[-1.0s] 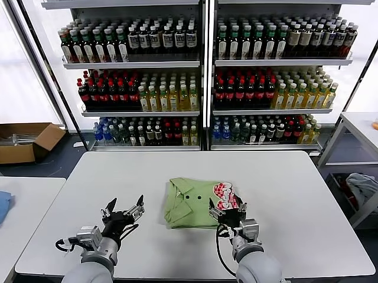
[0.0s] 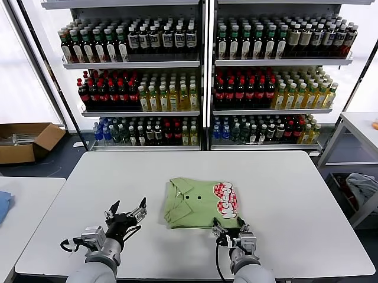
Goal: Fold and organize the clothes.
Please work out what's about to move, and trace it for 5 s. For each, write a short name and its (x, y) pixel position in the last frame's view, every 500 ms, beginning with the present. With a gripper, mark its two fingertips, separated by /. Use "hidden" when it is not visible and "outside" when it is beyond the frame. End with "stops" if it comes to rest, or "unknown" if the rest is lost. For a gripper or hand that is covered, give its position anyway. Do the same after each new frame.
robot's left gripper: (119, 201)/(143, 198) (119, 202)/(144, 199) (117, 205)/(142, 202) (117, 207)/(141, 204) (117, 208)/(141, 205) (115, 209)/(140, 206) (111, 210)/(137, 206) (111, 211)/(136, 207) (110, 209)/(136, 205) (102, 200)/(129, 195) (90, 193)/(118, 187)
robot's right gripper: (236, 222)/(213, 222) (240, 213)/(217, 212) (228, 192)/(207, 190) (224, 193)/(205, 189) (227, 194)/(207, 191) (217, 181)/(196, 182) (204, 185)/(183, 189) (204, 191)/(184, 193) (206, 192)/(185, 193) (228, 178)/(206, 181) (266, 189)/(242, 190)

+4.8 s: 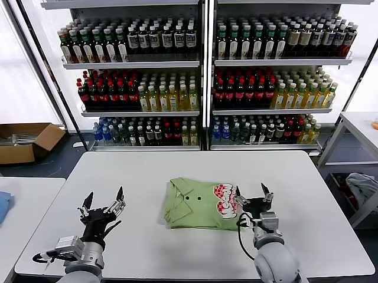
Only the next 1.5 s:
robot's left gripper: (94, 194)/(121, 188) (86, 191)/(113, 185) (90, 192)/(117, 187) (92, 193)/(119, 188)
robot's right gripper: (257, 187)/(233, 189) (274, 192)/(249, 192) (278, 194)/(253, 193) (279, 196)/(254, 195)

